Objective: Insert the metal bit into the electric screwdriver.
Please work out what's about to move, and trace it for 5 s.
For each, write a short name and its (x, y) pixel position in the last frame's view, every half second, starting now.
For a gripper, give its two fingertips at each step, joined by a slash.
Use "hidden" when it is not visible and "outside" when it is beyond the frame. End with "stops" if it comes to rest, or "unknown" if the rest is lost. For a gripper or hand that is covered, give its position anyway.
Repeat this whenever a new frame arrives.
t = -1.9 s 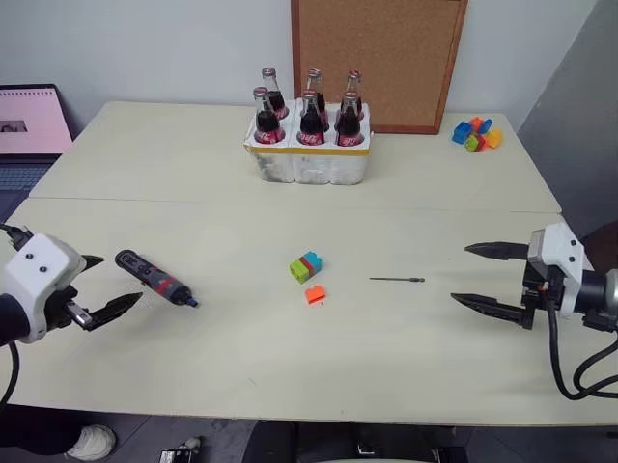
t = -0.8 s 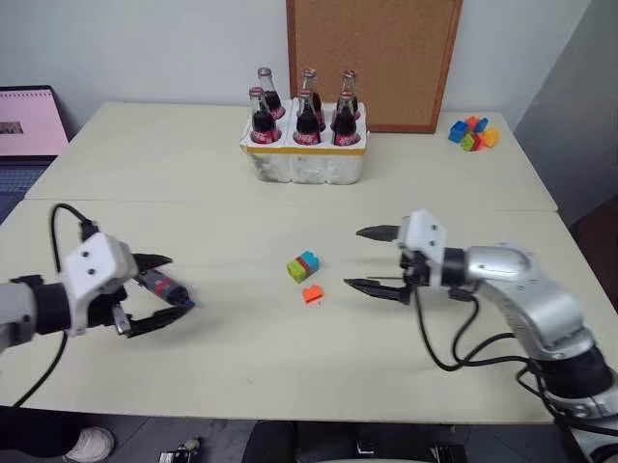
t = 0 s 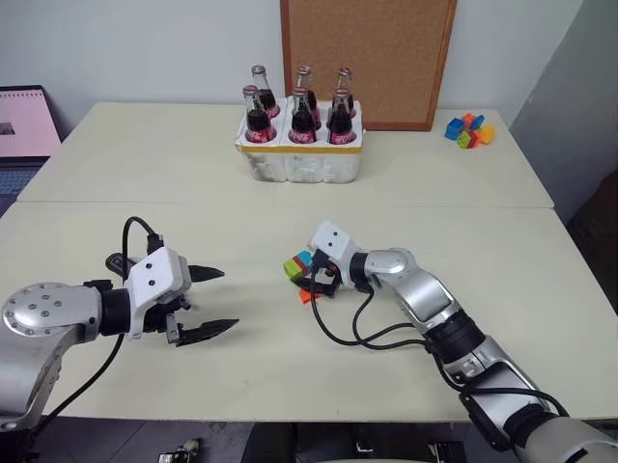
green, red and blue block stack: (299, 265) (297, 263) (320, 239) (428, 230) (502, 237) hidden (507, 242) stops
small orange block: (313, 294) (313, 294) (313, 294) (313, 294) (313, 294) (313, 294) (313, 294) (317, 292) (336, 280) (488, 270) (505, 282)
left gripper: (225, 274)/(239, 320) (227, 273)/(241, 319) (240, 265)/(254, 312) (305, 247)/(319, 296) (369, 237)/(382, 288) (313, 239)/(327, 285) (257, 275)/(267, 324) (257, 284)/(265, 334) (280, 276)/(287, 328) (376, 248)/(382, 302) (389, 254)/(392, 309)
right gripper: (308, 246)/(291, 280) (305, 253)/(289, 279) (325, 231)/(309, 254) (428, 222)/(412, 241) (504, 224)/(483, 240) (450, 221)/(424, 254) (336, 259)/(329, 301) (309, 281)/(309, 307) (334, 273)/(331, 287) (492, 269)/(482, 276) (510, 278)/(499, 284)

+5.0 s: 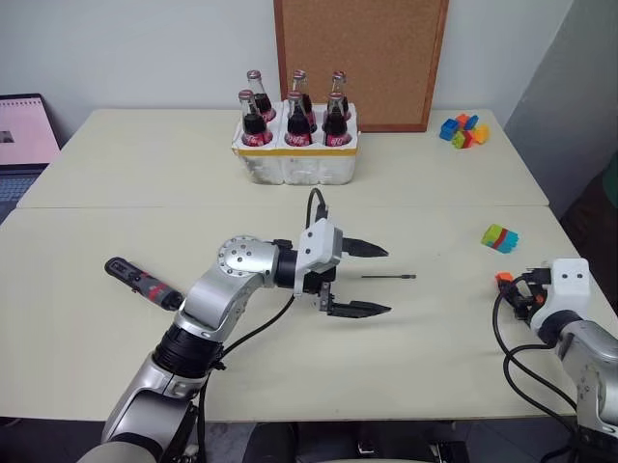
black electric screwdriver: (147, 282) (147, 282) (147, 282) (147, 282) (148, 282) (154, 285) (207, 266) (283, 241) (317, 226) (316, 230) (315, 233)
left gripper: (389, 254)/(392, 309) (296, 241)/(299, 293) (226, 258)/(213, 305) (187, 272)/(157, 314) (189, 279)/(160, 317) (185, 284)/(168, 310) (240, 253)/(238, 269) (300, 212)/(308, 228) (321, 191)/(338, 206) (315, 196)/(334, 210) (313, 200)/(332, 212)
right gripper: (510, 278)/(499, 284) (425, 255)/(409, 289) (368, 263)/(355, 311) (336, 278)/(325, 330) (331, 280)/(319, 333) (334, 278)/(323, 330) (352, 270)/(340, 324) (368, 254)/(358, 309) (380, 239)/(368, 294) (394, 221)/(378, 274) (401, 218)/(387, 269)

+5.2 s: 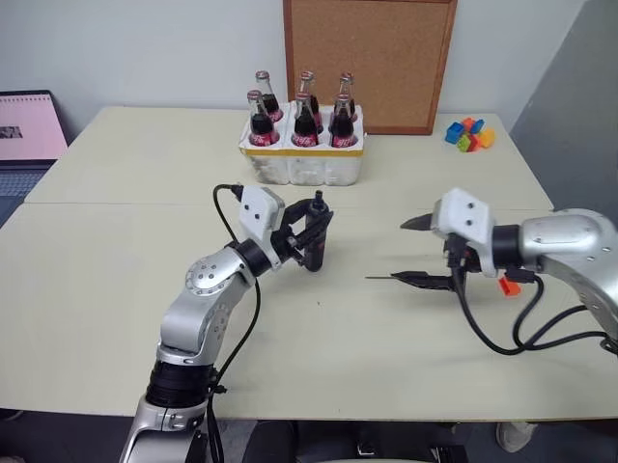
black electric screwdriver: (316, 233) (320, 235) (321, 235) (323, 236) (334, 240) (345, 251) (353, 262) (353, 247) (351, 234) (347, 226) (347, 226)
thin metal bit: (394, 278) (394, 278) (394, 276) (394, 267) (396, 230) (396, 192) (392, 172) (379, 152) (359, 134) (360, 130) (359, 139)
left gripper: (314, 200)/(333, 212) (320, 201)/(339, 214) (322, 203)/(340, 216) (324, 203)/(342, 216) (336, 204)/(354, 220) (349, 214)/(366, 232) (358, 226)/(375, 245) (356, 211)/(374, 226) (352, 199)/(371, 210) (348, 192)/(366, 204) (348, 192)/(366, 204)
right gripper: (400, 227)/(390, 275) (402, 257)/(400, 291) (398, 266)/(396, 286) (398, 263)/(396, 270) (397, 229)/(395, 233) (395, 194)/(392, 199) (391, 176)/(387, 181) (379, 156)/(374, 161) (360, 138)/(354, 142) (361, 135)/(355, 139) (360, 143)/(354, 146)

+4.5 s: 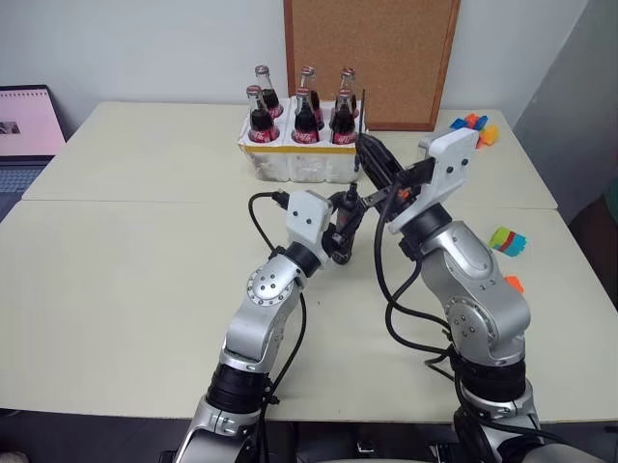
black electric screwdriver: (347, 226) (347, 226) (347, 226) (347, 226) (347, 226) (346, 226) (346, 226) (347, 225) (347, 224) (348, 223) (312, 222)
thin metal bit: (360, 130) (359, 139) (358, 147) (356, 149) (356, 152) (358, 156) (359, 156) (360, 157) (361, 156) (362, 155) (346, 193)
left gripper: (348, 192)/(366, 204) (348, 192)/(366, 204) (348, 192)/(366, 205) (348, 192)/(366, 205) (348, 192)/(366, 205) (347, 192)/(366, 205) (347, 192)/(366, 205) (349, 193)/(367, 204) (349, 192)/(367, 202) (349, 191)/(368, 201) (324, 205)/(331, 218)
right gripper: (361, 135)/(355, 139) (360, 143)/(354, 146) (359, 149)/(352, 153) (359, 151)/(352, 155) (359, 153)/(352, 157) (359, 156)/(353, 160) (360, 157)/(354, 161) (369, 156)/(357, 163) (389, 147)/(362, 161) (409, 139)/(366, 160) (422, 173)/(389, 211)

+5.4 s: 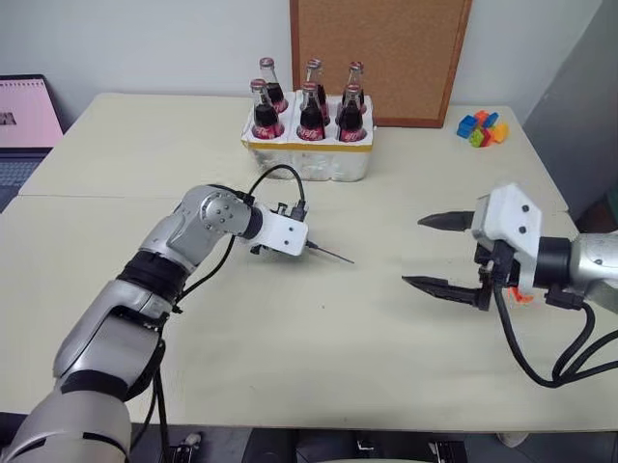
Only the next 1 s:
black electric screwdriver: (274, 231) (288, 238) (281, 238)
thin metal bit: (330, 254) (346, 265) (342, 264)
left gripper: (299, 235)/(289, 252) (313, 244)/(302, 261) (276, 202)/(267, 242)
right gripper: (417, 222)/(402, 277) (402, 238)/(387, 294) (417, 236)/(398, 287)

